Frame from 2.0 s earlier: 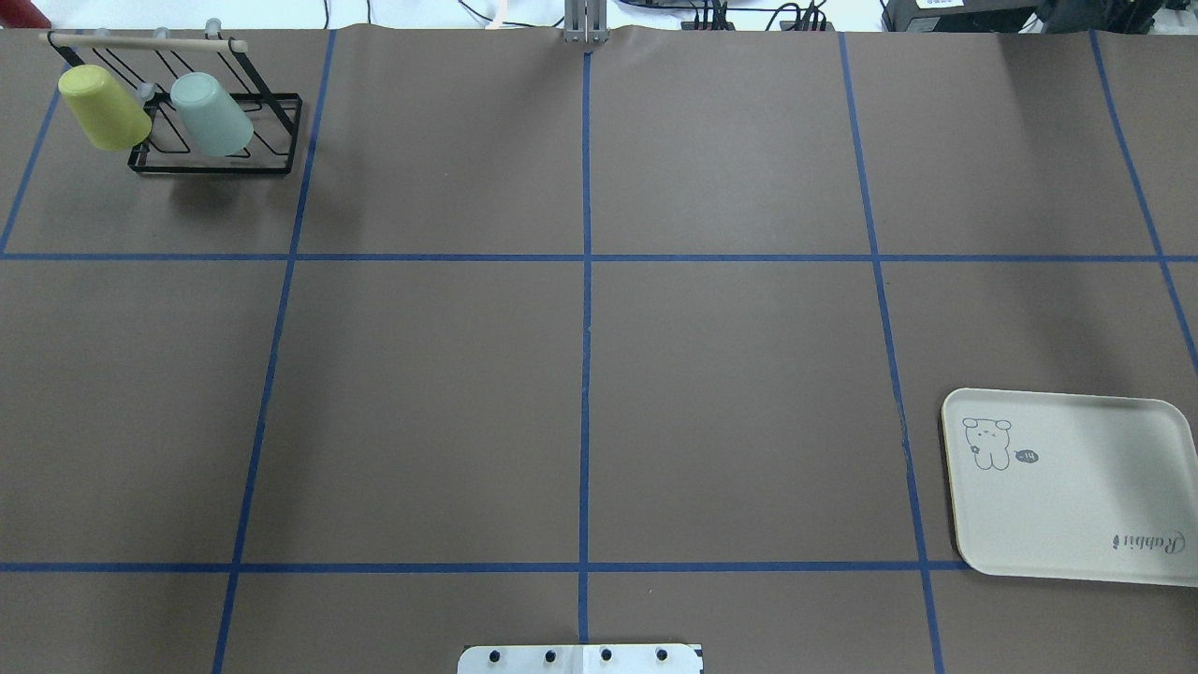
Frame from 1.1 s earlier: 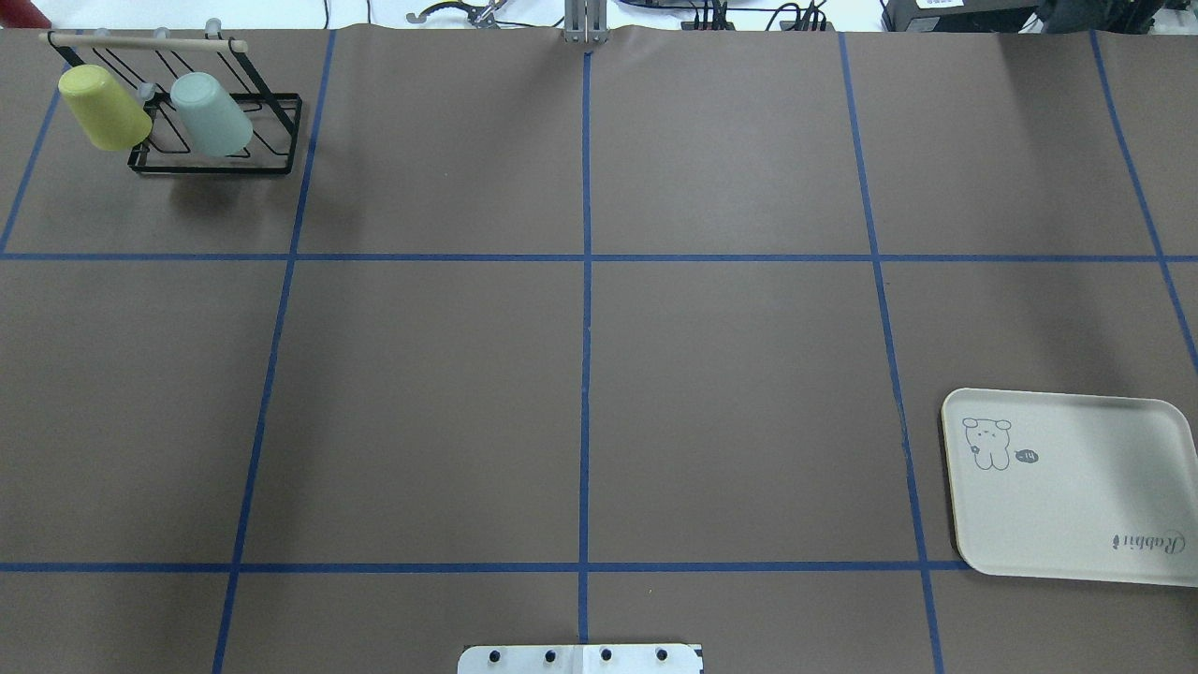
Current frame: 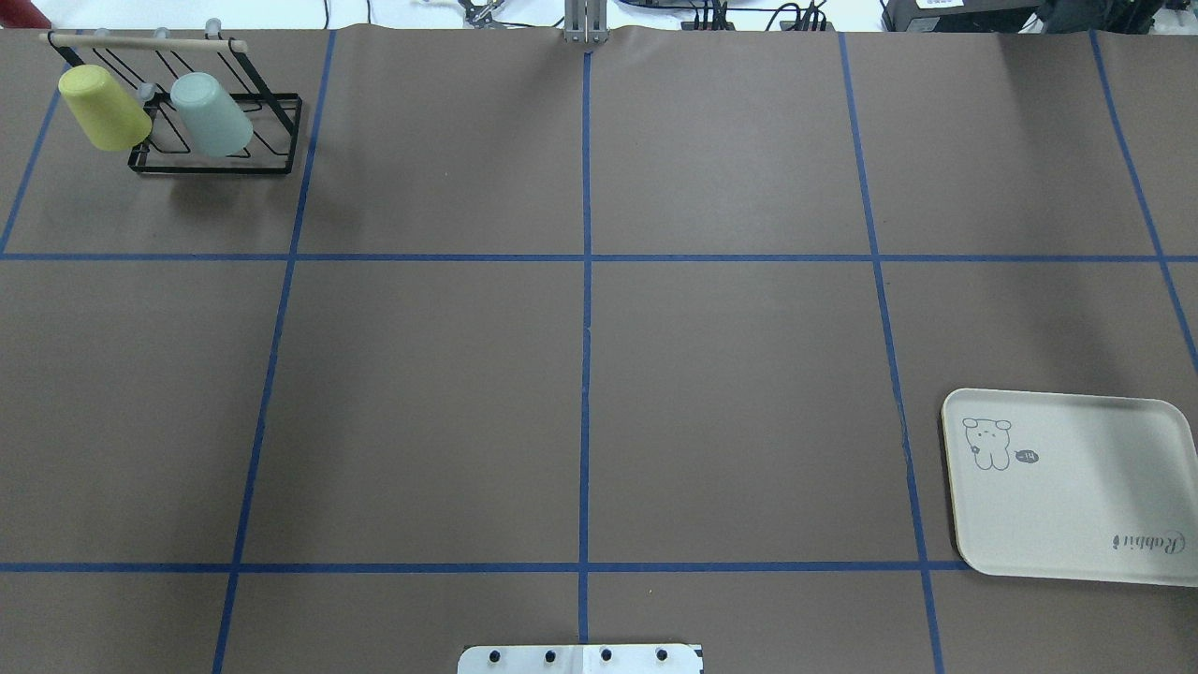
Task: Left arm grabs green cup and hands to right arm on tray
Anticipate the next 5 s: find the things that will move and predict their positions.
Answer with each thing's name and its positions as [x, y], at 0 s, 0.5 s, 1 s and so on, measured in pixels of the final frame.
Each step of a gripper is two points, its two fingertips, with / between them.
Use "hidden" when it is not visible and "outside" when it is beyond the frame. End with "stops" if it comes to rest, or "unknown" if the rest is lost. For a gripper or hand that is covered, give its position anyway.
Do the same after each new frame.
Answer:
robot's left gripper: outside outside outside [58, 132]/[135, 143] [131, 105]/[204, 120] [158, 101]/[228, 116] [173, 95]/[240, 109] [179, 100]/[238, 112] [176, 95]/[231, 108] [181, 90]/[230, 102] [143, 51]/[198, 64]
robot's right gripper: outside outside outside [1188, 268]/outside [1184, 271]/outside [1181, 272]/outside [1177, 277]/outside [1174, 278]/outside [1173, 278]/outside [1166, 281]/outside [1148, 282]/outside

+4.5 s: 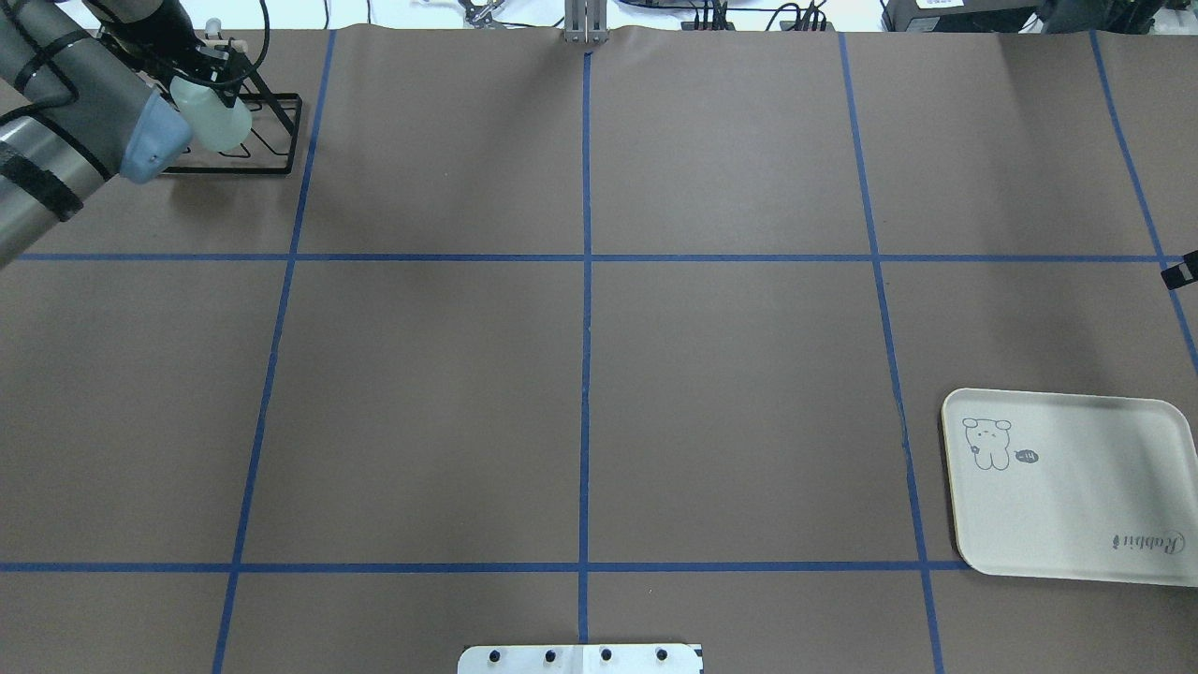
pale green cup: [210, 110] [219, 102] [229, 94] [273, 102] [398, 139] [448, 108] [483, 105] [530, 140] [575, 170] [599, 185] [615, 211]
robot's left gripper: [181, 90]/[230, 101] [142, 50]/[197, 63] [118, 34]/[180, 44] [245, 104]/[305, 88] [361, 143]/[410, 105] [411, 129]/[444, 68] [450, 139]/[469, 57] [502, 182]/[513, 87] [542, 213]/[553, 115] [567, 232]/[577, 133] [582, 255]/[593, 157]
robot's right gripper: [1166, 281]/outside [1148, 282]/outside [1112, 261]/[1174, 249] [980, 215]/[1045, 216] [797, 210]/[864, 230] [730, 209]/[788, 248] [689, 202]/[734, 259] [653, 186]/[671, 267] [643, 196]/[647, 283] [633, 224]/[627, 302] [641, 227]/[630, 293]

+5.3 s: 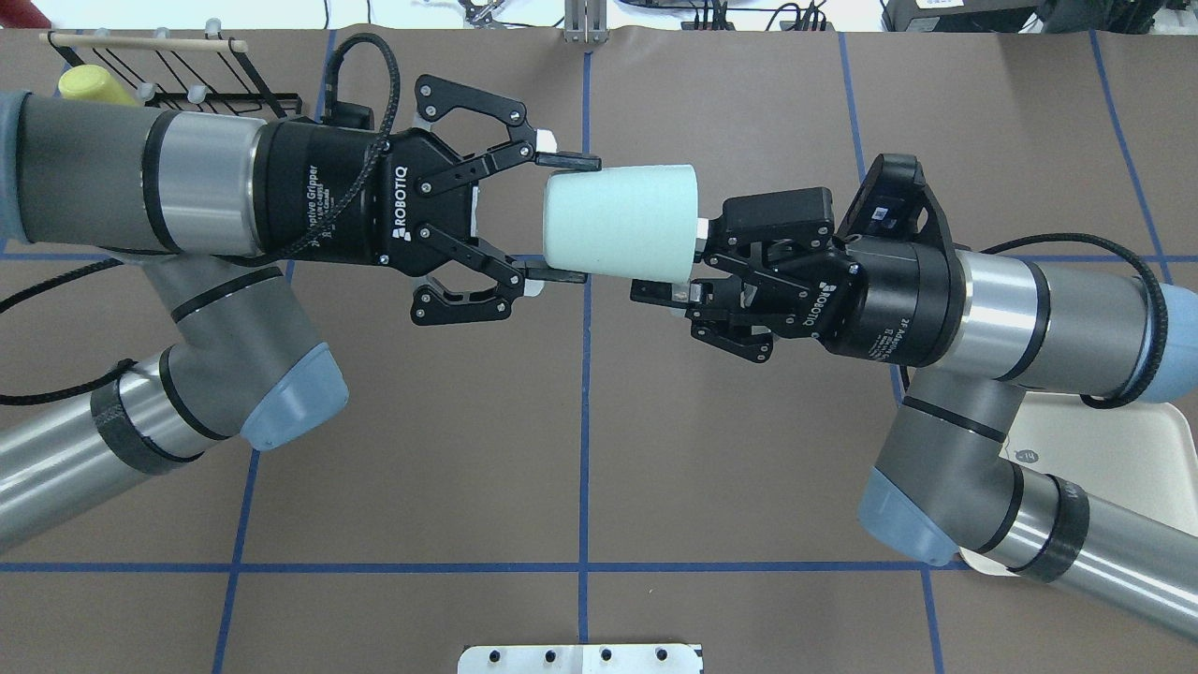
pale green cup: [622, 223] [633, 231] [692, 251] [739, 268] [835, 223] [923, 181] [974, 164] [1020, 168] [1085, 279] [1091, 374] [1094, 427]
robot's left gripper: [588, 266]/[599, 169] [575, 284]/[590, 149] [551, 247]/[562, 106] [512, 173]/[526, 44] [501, 170]/[528, 57] [499, 180]/[532, 73] [499, 182]/[532, 77] [494, 189]/[530, 87] [484, 197]/[526, 104] stops
robot's right gripper: [638, 238]/[630, 284] [639, 265]/[639, 268] [702, 284]/[701, 287] [746, 293]/[746, 295] [855, 239]/[857, 240] [946, 199]/[947, 201] [994, 178]/[995, 180] [1041, 172]/[1043, 173] [1119, 287]/[1122, 287] [1111, 379]/[1114, 378] [1117, 436]/[1119, 435]

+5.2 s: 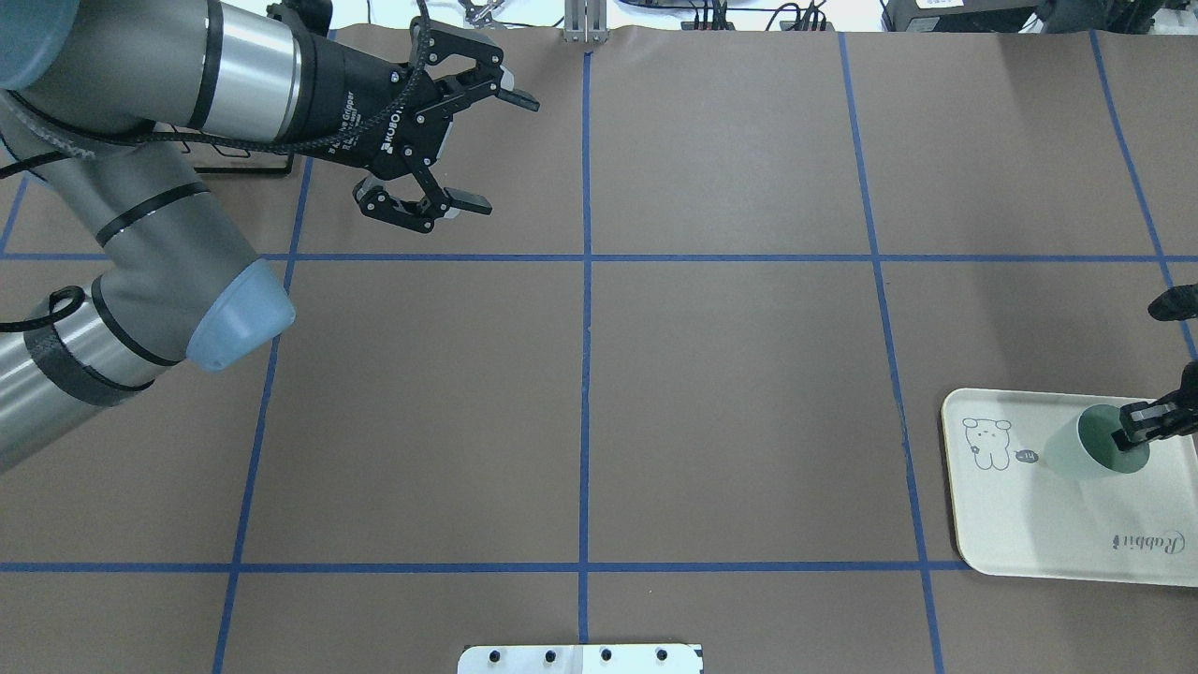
robot's left gripper: [490, 201]/[532, 109] [490, 201]/[533, 108] [479, 191]/[521, 98] [357, 154]/[413, 91] [124, 114]/[199, 101] outside outside outside outside outside outside
robot's right gripper: [1118, 442]/[1120, 442] [1114, 449]/[1125, 448] [1108, 410]/[1171, 402] [1115, 298]/[1188, 298] [1128, 217]/outside [1169, 204]/outside outside stops

